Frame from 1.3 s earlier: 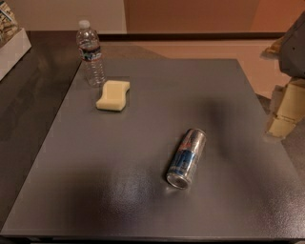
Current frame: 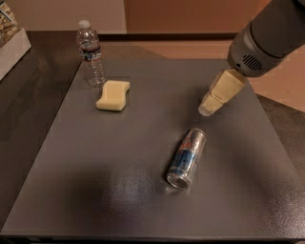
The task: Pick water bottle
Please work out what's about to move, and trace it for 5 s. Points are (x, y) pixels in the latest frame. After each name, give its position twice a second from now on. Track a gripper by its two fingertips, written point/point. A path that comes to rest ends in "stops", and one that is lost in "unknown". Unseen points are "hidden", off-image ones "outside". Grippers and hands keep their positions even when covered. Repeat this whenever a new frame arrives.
clear plastic water bottle: (91, 55) (91, 55) (91, 55) (91, 55) (91, 55) (91, 55) (91, 55) (91, 55) (91, 55) (92, 54) (95, 50)
robot gripper: (204, 112)/(213, 91) (180, 95)/(188, 78) (158, 81)/(167, 68) (138, 71)/(147, 58) (117, 61)/(127, 50) (100, 61)/(110, 49) (88, 65)/(98, 51) (77, 69)/(87, 54) (73, 64)/(83, 52) (73, 57)/(81, 49) (77, 49)/(83, 43)

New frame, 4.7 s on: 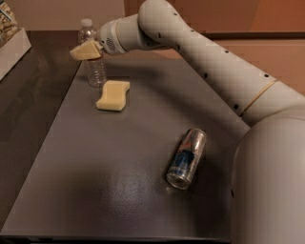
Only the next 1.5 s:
clear plastic water bottle: (92, 54) (97, 44) (102, 29) (104, 19)
robot gripper: (73, 55)/(80, 49) (79, 43)/(85, 37) (82, 24)/(89, 19) (83, 10)/(91, 6)

